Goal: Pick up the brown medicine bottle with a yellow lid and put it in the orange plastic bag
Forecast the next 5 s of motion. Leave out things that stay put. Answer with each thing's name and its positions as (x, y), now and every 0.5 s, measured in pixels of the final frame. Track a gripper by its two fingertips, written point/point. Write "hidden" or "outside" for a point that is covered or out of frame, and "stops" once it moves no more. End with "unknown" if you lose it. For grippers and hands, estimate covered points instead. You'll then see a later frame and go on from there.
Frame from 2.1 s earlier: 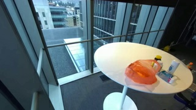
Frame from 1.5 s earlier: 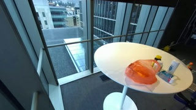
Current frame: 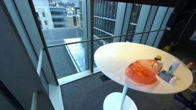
brown medicine bottle with yellow lid: (156, 62) (156, 62) (156, 62) (156, 62) (156, 62) (156, 62) (156, 62) (156, 62) (156, 62) (155, 58) (154, 53)
black robot gripper: (168, 30)/(178, 31) (165, 33)/(175, 33) (160, 39)/(170, 39) (156, 45)/(166, 45) (155, 48)/(165, 48) (155, 52)/(165, 52) (154, 54)/(164, 54) (153, 56)/(163, 55) (152, 57)/(161, 57) (152, 54)/(160, 53) (153, 48)/(159, 47)

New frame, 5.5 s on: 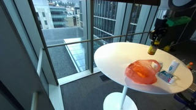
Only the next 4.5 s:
brown medicine bottle with yellow lid: (153, 48) (150, 50) (146, 53) (142, 57) (139, 61) (136, 65) (135, 67) stops
black robot gripper: (153, 44)/(158, 42) (149, 46)/(153, 44) (145, 50)/(149, 47) (142, 54)/(146, 51) (138, 58)/(142, 55) (135, 62)/(139, 59) (134, 65)/(138, 62) (135, 63)/(140, 60) (141, 58)/(148, 53) (153, 49)/(160, 45)

